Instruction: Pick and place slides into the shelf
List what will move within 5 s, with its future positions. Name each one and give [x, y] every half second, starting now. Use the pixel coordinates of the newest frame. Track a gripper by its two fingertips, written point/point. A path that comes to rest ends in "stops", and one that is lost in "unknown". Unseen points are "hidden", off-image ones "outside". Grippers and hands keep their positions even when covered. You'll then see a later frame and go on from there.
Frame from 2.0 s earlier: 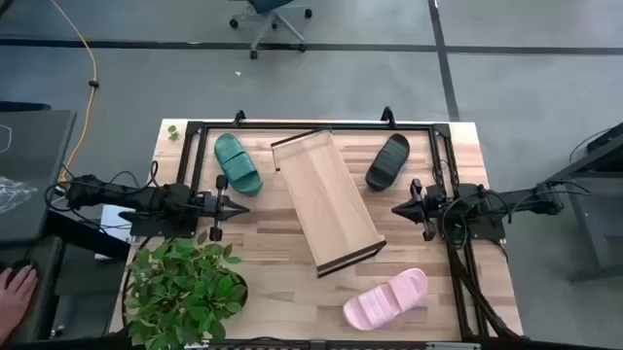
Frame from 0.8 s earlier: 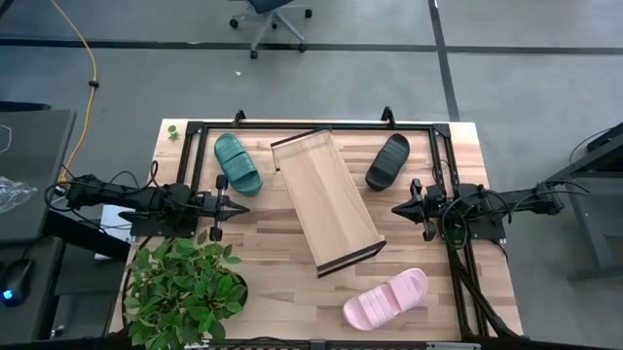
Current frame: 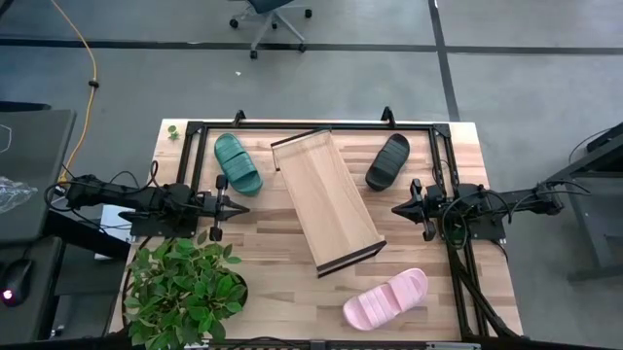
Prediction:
robot's right gripper: [392, 210]/[392, 210] [392, 210]/[392, 210] [392, 210]/[392, 210] [392, 210]/[392, 210] [395, 201]/[395, 201] [403, 173]/[403, 173] [422, 150]/[422, 150] [439, 119]/[439, 119] [430, 129]/[430, 129] [418, 128]/[418, 128] [416, 121]/[416, 121]

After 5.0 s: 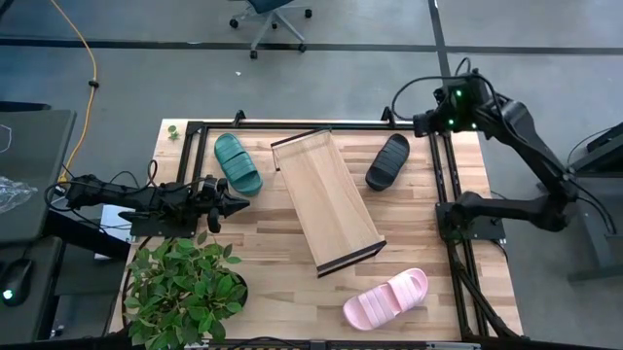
robot's right gripper: [416, 121]/[416, 121] [411, 123]/[411, 123] [407, 132]/[407, 132] [403, 135]/[406, 134] [398, 152]/[401, 151] [392, 147]/[395, 146] [391, 150]/[394, 149] [387, 154]/[390, 153] [390, 160]/[392, 159] stops

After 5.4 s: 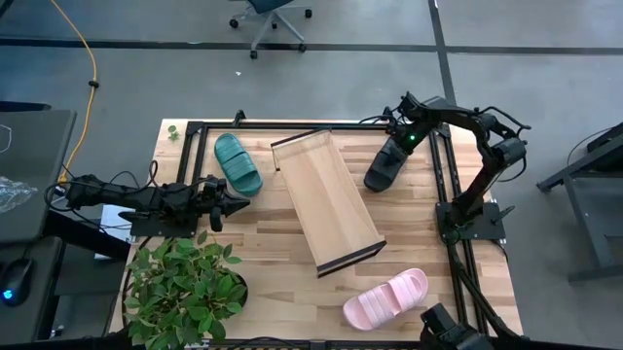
black slide sandal: [386, 162] [386, 162] [386, 161] [386, 152] [386, 144] [391, 141] [395, 138] [397, 134] [398, 129] [403, 119] [413, 103]
robot's right gripper: [383, 165]/[385, 164] [384, 165]/[384, 164] [383, 164]/[383, 164] [384, 150]/[384, 150] [383, 142]/[383, 142] [388, 136]/[388, 136] [395, 134]/[395, 134] [392, 133]/[392, 133] [399, 125]/[399, 125] [407, 114]/[407, 114] [418, 99]/[418, 99]

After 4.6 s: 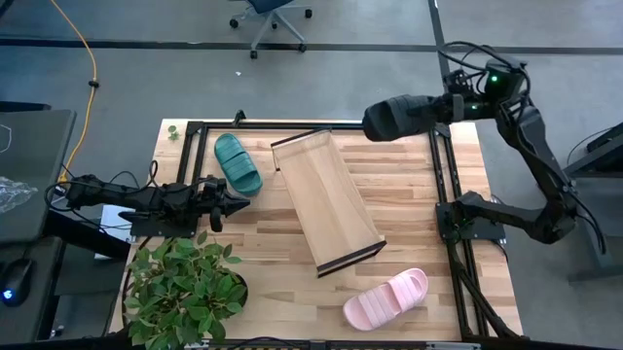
black slide sandal: [404, 117] [416, 99] [410, 107] [391, 124] [368, 142] [345, 158] [334, 167] [330, 170] [335, 162] [334, 166] [330, 177]
robot's right gripper: [409, 112]/[409, 112] [419, 98]/[419, 98] [413, 101]/[413, 101] [398, 118]/[398, 118] [367, 137]/[367, 137] [343, 153]/[343, 153] [330, 162]/[330, 162] [321, 166]/[321, 166] [327, 155]/[327, 155] [330, 154]/[330, 154] [332, 165]/[332, 165]

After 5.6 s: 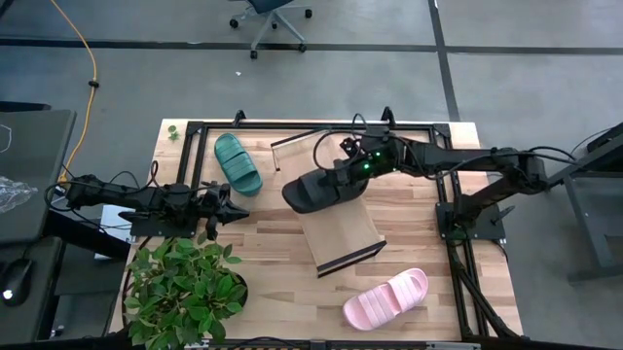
robot's right gripper: [320, 183]/[320, 183] [319, 186]/[319, 186] [318, 188]/[318, 188] [318, 188]/[318, 188] [317, 186]/[318, 186] [316, 187]/[317, 187] [316, 186]/[318, 186] [321, 181]/[324, 180] [338, 167]/[342, 166] [355, 159]/[359, 158] [374, 152]/[378, 150]

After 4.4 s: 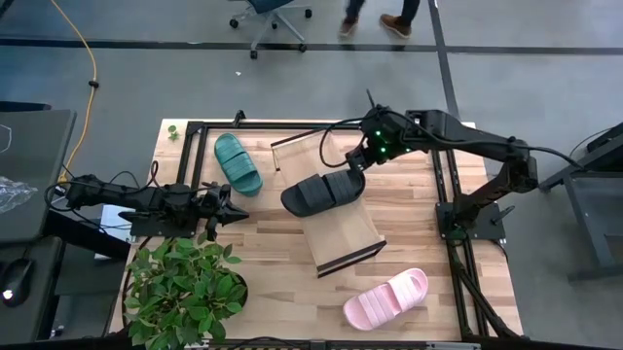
robot's left gripper: [248, 216]/[248, 216] [249, 208]/[249, 208] stops
robot's right gripper: [353, 160]/[357, 158] [368, 153]/[373, 152] [402, 153]/[406, 152] [414, 170]/[419, 168] [409, 212]/[412, 210] [414, 240]/[416, 239] [415, 266]/[417, 265] [414, 271]/[415, 271] [407, 279]/[409, 279] [403, 291]/[405, 291] [395, 303]/[398, 301]

